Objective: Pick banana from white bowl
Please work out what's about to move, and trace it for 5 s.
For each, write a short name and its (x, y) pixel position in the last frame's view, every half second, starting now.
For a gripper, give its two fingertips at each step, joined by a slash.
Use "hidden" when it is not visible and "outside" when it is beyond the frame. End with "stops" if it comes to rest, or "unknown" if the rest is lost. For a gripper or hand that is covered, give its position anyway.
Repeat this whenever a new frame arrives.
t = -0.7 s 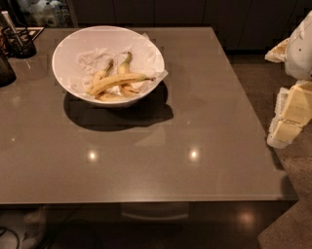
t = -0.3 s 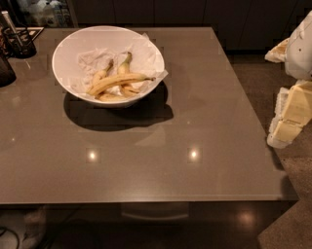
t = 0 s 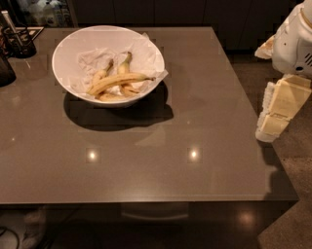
robot gripper: (264, 139)/(257, 54) (240, 119)/(234, 45) (215, 105)/(210, 38) (188, 93)/(187, 33) (162, 82)/(163, 28) (152, 79)/(153, 28) (141, 77)/(141, 30) (132, 75)/(130, 33) (127, 75)/(124, 38) (125, 79)/(122, 45) (124, 86)/(121, 54)

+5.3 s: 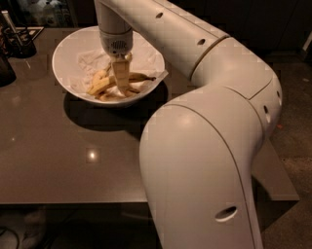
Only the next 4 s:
yellow banana: (118, 82) (118, 82) (118, 83) (118, 78) (118, 73) (118, 69) (119, 64) (121, 64) (123, 67)
robot gripper: (123, 91)/(121, 59) (122, 91)/(120, 68) (123, 88)/(122, 75) (122, 82)/(122, 71) (123, 78)/(122, 67) (123, 73)/(123, 62) (124, 70)/(124, 58) (126, 71)/(127, 58) (128, 75)/(129, 61)

